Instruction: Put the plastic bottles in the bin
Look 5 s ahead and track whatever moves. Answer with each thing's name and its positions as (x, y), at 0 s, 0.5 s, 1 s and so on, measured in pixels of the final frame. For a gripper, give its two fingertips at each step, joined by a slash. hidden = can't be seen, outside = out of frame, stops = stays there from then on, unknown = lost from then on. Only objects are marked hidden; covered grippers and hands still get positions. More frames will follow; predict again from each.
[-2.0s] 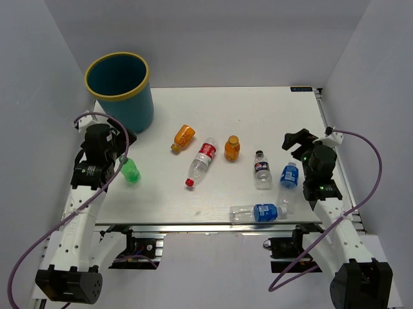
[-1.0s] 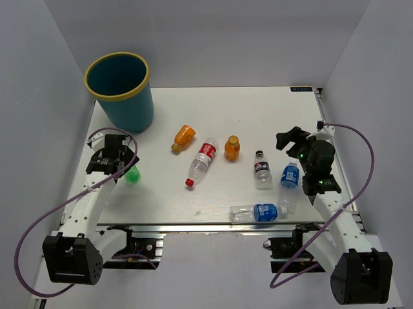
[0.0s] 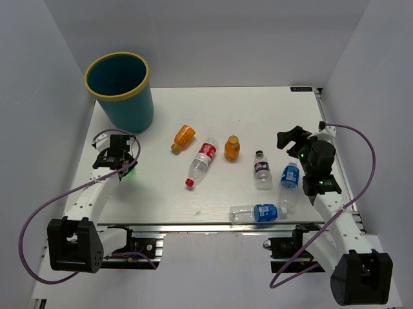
green bottle: (127, 164) (134, 129) (135, 88) (121, 54) hidden hidden hidden hidden hidden hidden hidden
orange bottle: (183, 138) (183, 138) (183, 138) (183, 138) (183, 138) (183, 138) (183, 138) (175, 121) (140, 58) hidden hidden
robot's left gripper: (122, 171)/(130, 164) (131, 139)/(139, 133) (135, 97)/(143, 92) (108, 73)/(119, 65) (114, 78)/(132, 67) (166, 118)/(185, 118) (175, 139)/(192, 141) (171, 123)/(185, 124) (107, 50)/(126, 43) (106, 67)/(126, 58) (169, 113)/(188, 113)
robot's right gripper: (280, 133)/(297, 139) (279, 133)/(296, 139) (279, 133)/(296, 139) (276, 136)/(293, 142) (266, 127)/(285, 130) (253, 141)/(273, 139) (255, 141)/(275, 140) (255, 141)/(276, 140) (255, 141)/(275, 140) (245, 148)/(264, 143) (256, 145)/(277, 144)

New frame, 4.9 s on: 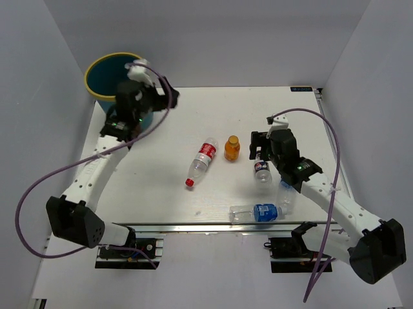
clear bottle with red label: (201, 162) (202, 162) (202, 160) (191, 126) (136, 70) (123, 74) hidden hidden hidden hidden hidden
robot's left gripper: (156, 94)/(177, 92) (192, 151)/(209, 155) (196, 160)/(210, 163) (193, 137)/(202, 138) (115, 60)/(125, 55) (102, 63)/(120, 52) (123, 79)/(145, 71) (174, 138)/(193, 140) (174, 143)/(193, 145) (171, 145)/(190, 147) (170, 145)/(189, 146)
robot's right gripper: (251, 146)/(272, 144) (268, 144)/(290, 147) (266, 150)/(288, 152) (268, 149)/(290, 151) (268, 149)/(289, 150) (267, 149)/(289, 150) (259, 148)/(280, 146) (251, 152)/(272, 149) (237, 154)/(255, 148) (224, 144)/(241, 138) (226, 138)/(238, 135)

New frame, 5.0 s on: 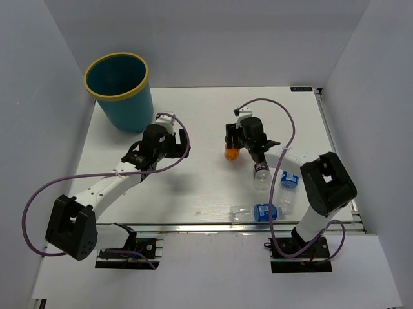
orange bottle: (232, 149) (225, 151) (215, 160) (201, 147) (134, 76) hidden (135, 88) hidden hidden hidden hidden
small clear bottle with black cap: (262, 170) (262, 170) (262, 170) (262, 170) (262, 170) (262, 170) (262, 170) (258, 167) (233, 156) (213, 153) (208, 143)
robot's left gripper: (170, 145)/(189, 146) (183, 145)/(201, 150) (212, 154)/(225, 165) (209, 147)/(220, 155) (127, 72)/(144, 67) (99, 52)/(118, 40) (103, 53)/(123, 42) (165, 126)/(181, 122) (186, 133)/(199, 131) (206, 141)/(217, 139) (207, 134)/(214, 132)
robot's right gripper: (226, 138)/(238, 135) (223, 135)/(232, 133) (207, 149)/(211, 147) (217, 138)/(228, 136) (252, 137)/(270, 138) (258, 146)/(277, 148) (258, 159)/(277, 161) (252, 173)/(268, 174) (228, 166)/(239, 163) (207, 161)/(214, 154) (204, 156)/(216, 147)

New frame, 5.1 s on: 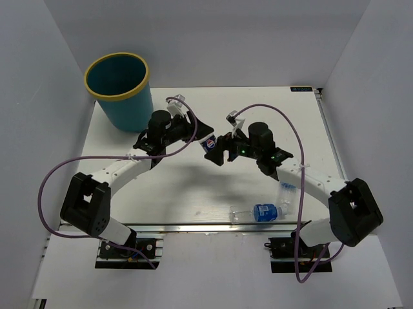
small clear bottle with black cap: (208, 142) (167, 105) (126, 68) hidden hidden hidden hidden hidden hidden hidden hidden
clear bottle with blue label: (288, 187) (288, 187) (288, 187) (288, 187) (288, 187) (290, 174) (247, 142) (221, 137) (209, 123) (173, 109) (137, 95)
robot's left gripper: (204, 130)/(212, 128) (146, 74)/(156, 69) (97, 60)/(106, 50) (101, 60)/(118, 46) (152, 92)/(169, 86) (165, 115)/(181, 110) (203, 124)/(215, 124) (217, 128)/(227, 129) (202, 106)/(209, 106) (100, 54)/(109, 45) (85, 60)/(100, 44)
robot's right gripper: (204, 155)/(216, 146) (214, 146)/(228, 137) (235, 140)/(254, 136) (280, 153)/(300, 161) (280, 187)/(299, 196) (279, 182)/(292, 187) (242, 150)/(253, 148) (215, 153)/(223, 149) (216, 151)/(230, 144) (229, 166)/(245, 159) (225, 195)/(238, 181)

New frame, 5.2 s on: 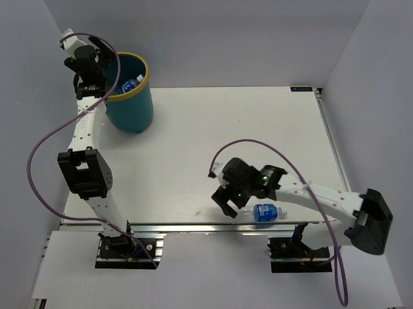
clear bottle with blue label: (257, 213) (257, 213) (257, 213) (247, 196) (235, 162) (226, 147) (197, 126) (143, 80) (116, 66) (111, 73) (109, 77)
robot's left gripper: (89, 62)/(105, 48) (95, 55)/(114, 44) (111, 82)/(129, 74) (113, 78)/(131, 72) (183, 112)/(195, 118) (219, 148)/(225, 158) (227, 149)/(230, 155) (186, 107)/(196, 108) (83, 44)/(93, 33) (92, 62)/(107, 47) (99, 109)/(114, 94)
robot's right gripper: (225, 213)/(236, 196) (234, 219)/(240, 199) (247, 224)/(250, 203) (232, 206)/(236, 194) (223, 148)/(233, 142) (217, 135)/(222, 132) (215, 133)/(224, 129) (260, 110)/(276, 112) (266, 113)/(284, 115) (268, 115)/(287, 117) (273, 128)/(292, 134)

